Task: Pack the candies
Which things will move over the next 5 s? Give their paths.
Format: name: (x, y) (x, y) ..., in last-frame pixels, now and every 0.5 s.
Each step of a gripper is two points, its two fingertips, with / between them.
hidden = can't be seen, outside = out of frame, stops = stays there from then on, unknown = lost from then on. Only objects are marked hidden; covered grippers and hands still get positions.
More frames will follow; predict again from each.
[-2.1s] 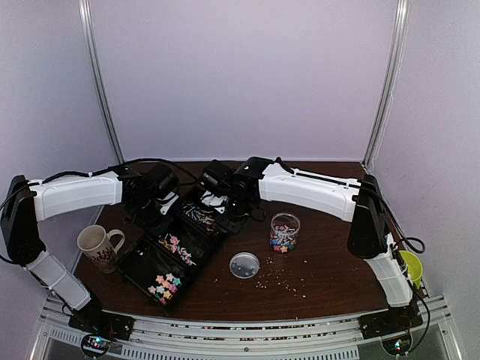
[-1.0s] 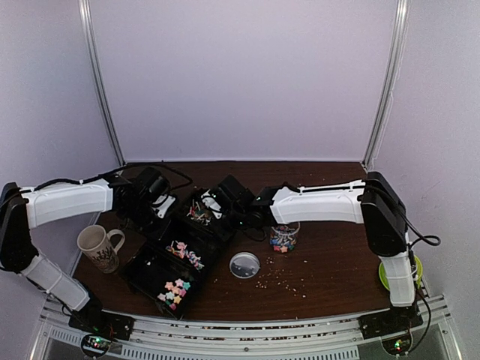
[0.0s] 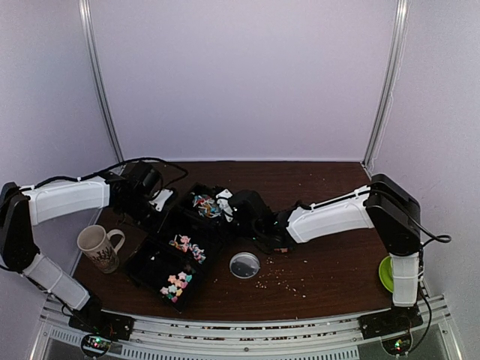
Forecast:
black three-compartment candy bin: (179, 248) (182, 247) (186, 245) (190, 241) (190, 240) (190, 240) (191, 239) (191, 239) (191, 239) (191, 239) (196, 239)
metal scoop: (212, 211) (218, 207) (226, 203) (240, 194) (263, 204) (287, 215) (311, 225) (310, 229) (309, 230) (304, 219) (292, 203)
first batch of lollipops: (206, 206) (212, 202) (220, 197) (235, 189) (258, 199) (282, 210) (305, 221) (294, 228) (283, 232) stops
second batch of lollipops: hidden (221, 220) (225, 217) (223, 209) stops
robot's left gripper: (169, 232)/(171, 233) (173, 232)/(175, 233) (175, 231)/(177, 231) (175, 228)/(177, 229) (174, 227)/(176, 227) (174, 227)/(176, 227) (174, 227)/(176, 227) (173, 227)/(175, 227) (173, 227)/(175, 227) (173, 227)/(175, 227) (182, 234)/(184, 234)
robot's right gripper: (221, 219)/(222, 218) (227, 216)/(229, 215) (235, 212)/(236, 211) (249, 204)/(251, 203) (283, 204)/(284, 203) (312, 222)/(313, 221) (321, 231)/(322, 230) (320, 235)/(321, 234) (320, 235)/(321, 234) (319, 225)/(320, 224) (299, 204)/(301, 202)

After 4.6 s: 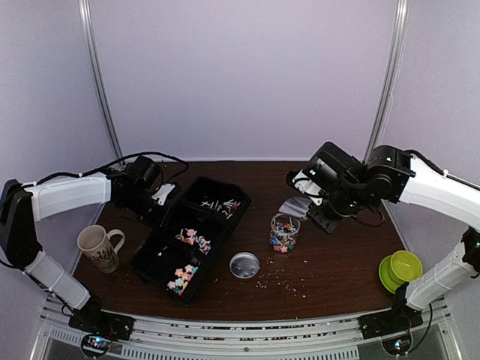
black three-compartment candy bin: (191, 239) (198, 239) (197, 243) (193, 247) (194, 250) (196, 253) (198, 255) (195, 256) (189, 259) (184, 262) (180, 260)
metal scoop: (301, 211) (289, 200) (283, 196) (273, 206) (257, 216) (244, 220) (232, 223) (222, 223) (216, 222) (212, 221) (211, 220)
second batch of lollipops: (222, 206) (225, 205) (218, 208) (212, 211) (214, 213) (219, 216) (220, 219) (215, 221) (209, 222) (204, 221) (203, 218)
robot's left gripper: (173, 227)/(175, 227) (185, 237)/(187, 237) (185, 238)/(187, 238) (176, 238)/(178, 238) (177, 238)/(179, 238) (181, 239)/(183, 240) (185, 242)/(187, 243) (183, 242)/(185, 242) (176, 246)/(178, 247) (169, 245)/(171, 246) (165, 240)/(167, 241)
robot's right gripper: (313, 215)/(314, 214) (296, 200)/(298, 198) (295, 201)/(296, 200) (285, 211)/(287, 209) (269, 217)/(270, 215) (267, 223)/(268, 222) (261, 224)/(261, 222) (247, 223)/(248, 222) (231, 228)/(232, 226) (224, 230)/(226, 230) (222, 230)/(223, 230)

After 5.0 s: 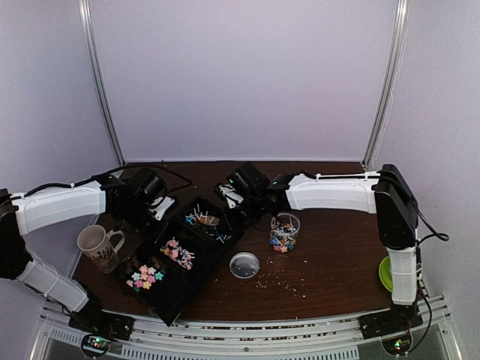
black three-compartment candy bin: (180, 259) (180, 254) (180, 248) (180, 244) (182, 242) (184, 243) (186, 243) (188, 240) stops
metal scoop: (211, 220) (212, 216) (213, 212) (215, 209) (218, 206) (224, 203) (228, 200) (236, 196) (259, 188) (284, 197) (300, 209)
second batch of lollipops: (203, 218) (204, 213) (206, 208) (208, 204) (213, 203) (219, 200) (224, 198) (232, 193) (255, 185) (280, 195) (295, 207)
robot's left gripper: (165, 240)/(167, 241) (166, 235)/(168, 236) (172, 227)/(174, 228) (172, 225)/(174, 226) (173, 223)/(175, 224) (174, 225)/(176, 226) (178, 224)/(180, 225) (178, 224)/(180, 225) (174, 222)/(176, 222) stops
robot's right gripper: (222, 230)/(224, 230) (216, 223)/(217, 223) (222, 218)/(224, 217) (225, 216)/(226, 215) (228, 213)/(229, 212) (232, 212)/(233, 211) (238, 209)/(240, 208) (242, 209)/(244, 208) (267, 196)/(268, 195) (292, 204)/(293, 203) (310, 216)/(311, 214)

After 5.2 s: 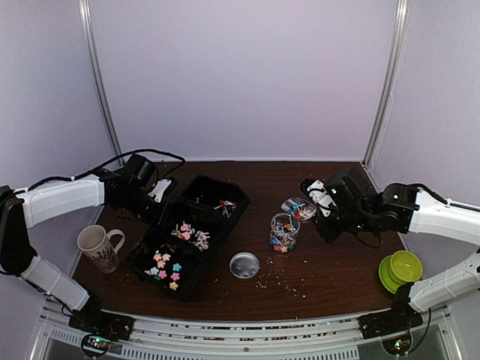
black three-compartment candy bin: (187, 237) (187, 238) (187, 237) (186, 236) (183, 236) (184, 228) (189, 207) (181, 197) (171, 192) (163, 190) (158, 189)
metal scoop: (305, 213) (311, 223) (316, 228) (316, 226) (313, 214) (311, 203) (314, 201) (315, 201) (315, 202) (314, 205) (313, 205)
second batch of lollipops: (300, 211) (298, 220) (288, 226) (284, 226) stops
robot's left gripper: (172, 222)/(174, 223) (171, 223)/(174, 224) (171, 222)/(173, 223) (171, 221)/(173, 222) (167, 222)/(169, 223) (166, 219)/(169, 220) (174, 196)/(176, 196) (172, 184)/(174, 184) (150, 184)/(152, 184) (147, 184)/(149, 184) (143, 185)/(145, 185)
robot's right gripper: (314, 220)/(316, 219) (320, 228)/(321, 226) (324, 233)/(325, 231) (328, 230)/(330, 229) (323, 218)/(324, 217) (320, 210)/(321, 209) (322, 208)/(323, 207) (324, 211)/(325, 210) (321, 214)/(323, 214) stops

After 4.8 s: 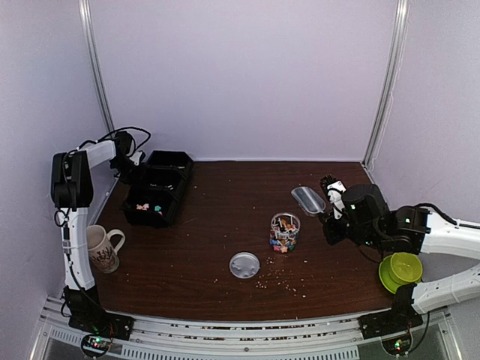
metal scoop: (313, 205) (313, 205) (315, 200) (313, 188) (281, 173) (239, 182) (210, 209) (213, 212) stops
robot's left gripper: (144, 185)/(146, 185) (142, 187)/(144, 186) (132, 180)/(145, 177) (130, 160)/(154, 153) (151, 184)/(176, 186) (141, 190)/(167, 195) (137, 186)/(163, 190) stops
robot's right gripper: (320, 217)/(321, 216) (319, 218)/(321, 217) (322, 212)/(323, 211) (326, 196)/(328, 195) (289, 173)/(290, 173) (233, 193)/(234, 192) (217, 213)/(218, 212) (216, 215)/(220, 213) (210, 217)/(230, 208) (232, 221)/(255, 195) (246, 249)/(261, 217)

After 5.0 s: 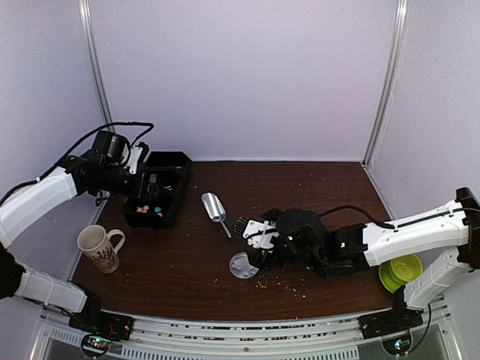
round metal jar lid: (245, 265) (245, 265) (245, 265) (245, 265) (245, 265) (245, 264) (244, 263) (243, 263) (239, 258) (239, 256) (243, 258)
robot's left gripper: (137, 186)/(163, 191) (137, 187)/(162, 191) (136, 187)/(162, 191) (136, 187)/(162, 191) (136, 187)/(162, 191) (136, 187)/(162, 191) (136, 187)/(162, 191) (137, 187)/(163, 191) (153, 182)/(174, 191) (177, 192)/(189, 216) (199, 207)/(202, 241)
robot's right gripper: (246, 251)/(261, 218) (235, 277)/(243, 251) (235, 281)/(240, 261) (237, 283)/(241, 266) (238, 279)/(241, 268) (238, 277)/(240, 273) (239, 276)/(239, 276) (238, 278)/(238, 278) (234, 272)/(234, 272) (238, 264)/(238, 264) (246, 265)/(246, 265)

